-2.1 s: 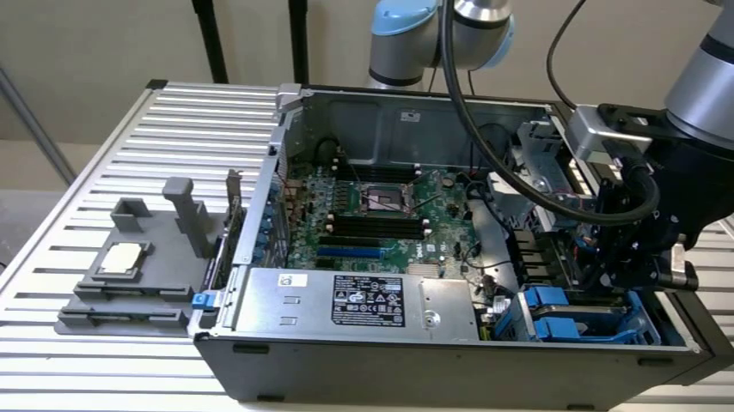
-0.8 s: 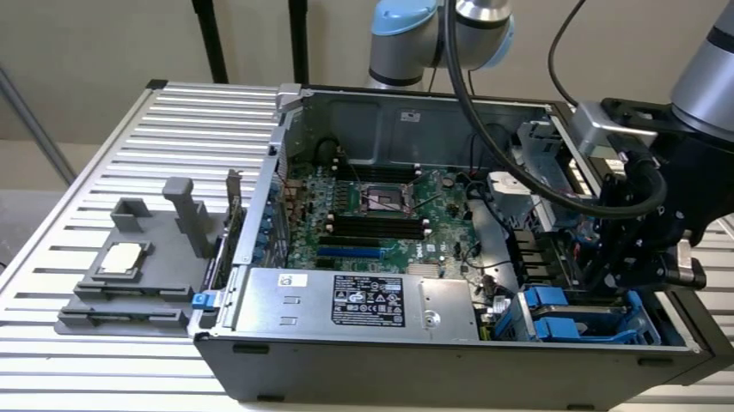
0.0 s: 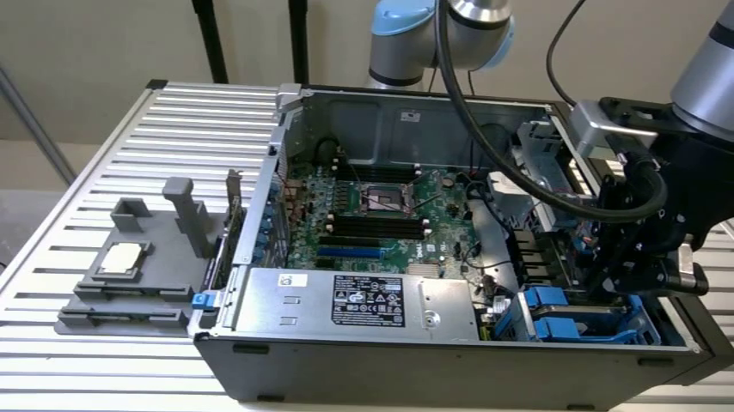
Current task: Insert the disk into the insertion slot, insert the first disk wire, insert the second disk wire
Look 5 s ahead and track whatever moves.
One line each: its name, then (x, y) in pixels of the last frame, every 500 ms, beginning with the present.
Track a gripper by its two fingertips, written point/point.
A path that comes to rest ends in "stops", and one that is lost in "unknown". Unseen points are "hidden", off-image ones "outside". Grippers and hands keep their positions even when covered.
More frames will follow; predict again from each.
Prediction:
gripper: (598, 285)/(602, 297) (598, 285)/(602, 297) (598, 285)/(602, 297) (598, 285)/(603, 297) (604, 277)/(609, 289) (604, 269)/(609, 282) (595, 256)/(600, 268) (593, 240)/(598, 251) (596, 233)/(600, 244) (597, 238)/(602, 248) (600, 240)/(604, 251)

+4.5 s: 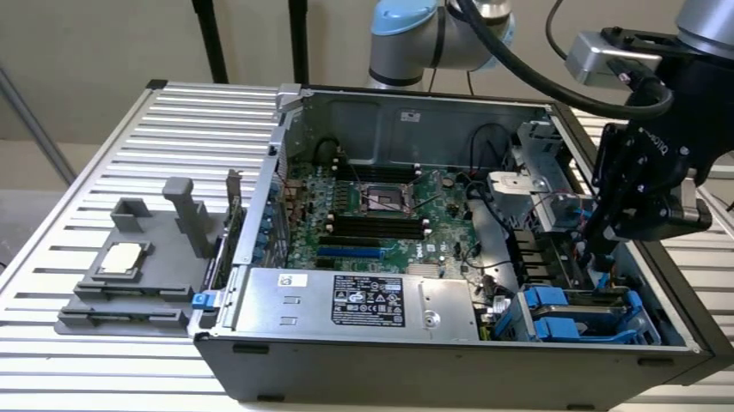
gripper: (597, 238)/(602, 248) (600, 240)/(604, 251) (600, 241)/(605, 252) (602, 244)/(608, 257) (602, 246)/(610, 264) (600, 249)/(608, 267) (600, 253)/(605, 265) (601, 259)/(604, 265) (601, 270)/(604, 276) (593, 274)/(595, 280) (591, 274)/(593, 280)

